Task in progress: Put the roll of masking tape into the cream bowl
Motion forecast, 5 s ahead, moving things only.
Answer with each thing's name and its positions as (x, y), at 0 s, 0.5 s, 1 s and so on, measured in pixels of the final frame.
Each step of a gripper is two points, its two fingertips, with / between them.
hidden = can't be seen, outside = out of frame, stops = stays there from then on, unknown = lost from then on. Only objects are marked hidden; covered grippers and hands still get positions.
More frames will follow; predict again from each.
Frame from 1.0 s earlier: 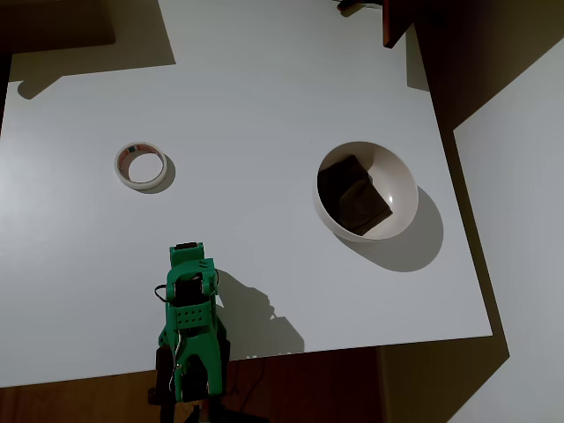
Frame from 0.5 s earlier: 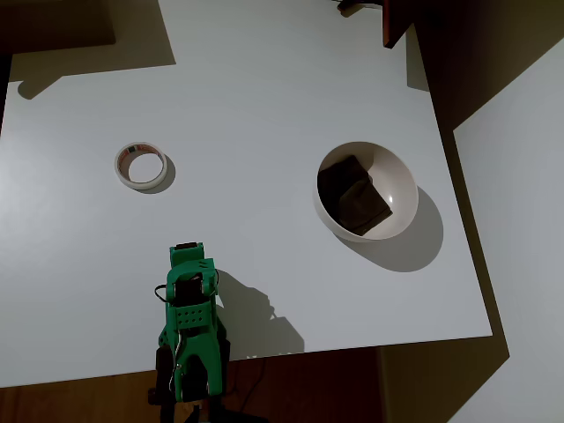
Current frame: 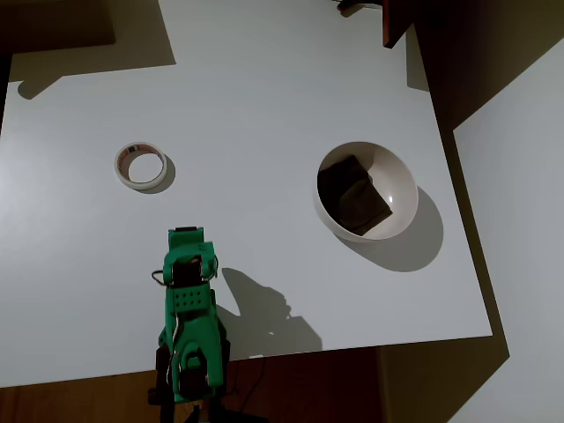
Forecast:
roll of masking tape: (141, 166) (141, 166) (141, 166) (141, 166) (141, 166) (141, 166) (142, 165) (143, 165) (161, 136) (207, 121) (333, 144)
gripper: (189, 238)/(189, 238) (175, 207)/(175, 207) (142, 185)/(137, 157) (153, 182)/(150, 155) (146, 183)/(143, 156) (145, 190)/(143, 166) (143, 188)/(142, 180) (144, 185)/(144, 183) (143, 158)/(143, 154) (198, 150)/(199, 146) (309, 164)/(312, 162)

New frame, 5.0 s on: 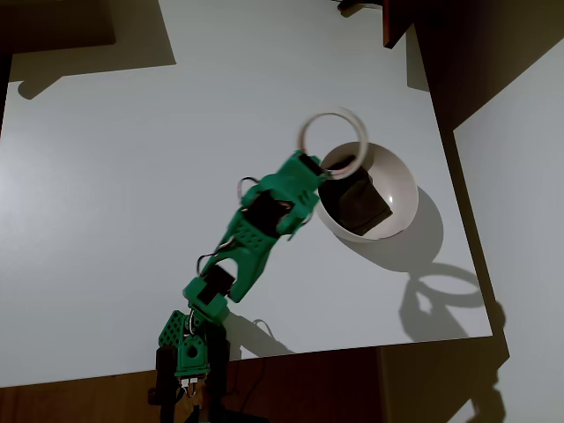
roll of masking tape: (333, 144) (392, 169) (376, 185) (366, 193) (361, 196) stops
gripper: (309, 164)/(312, 162) (376, 186)/(379, 185) (360, 199)/(362, 197) (362, 199)/(370, 194) (334, 178)/(334, 178) (252, 138)/(252, 138) (181, 169)/(181, 169) (185, 207)/(185, 207) (188, 237)/(188, 237) (190, 252)/(190, 252) (190, 252)/(190, 251)

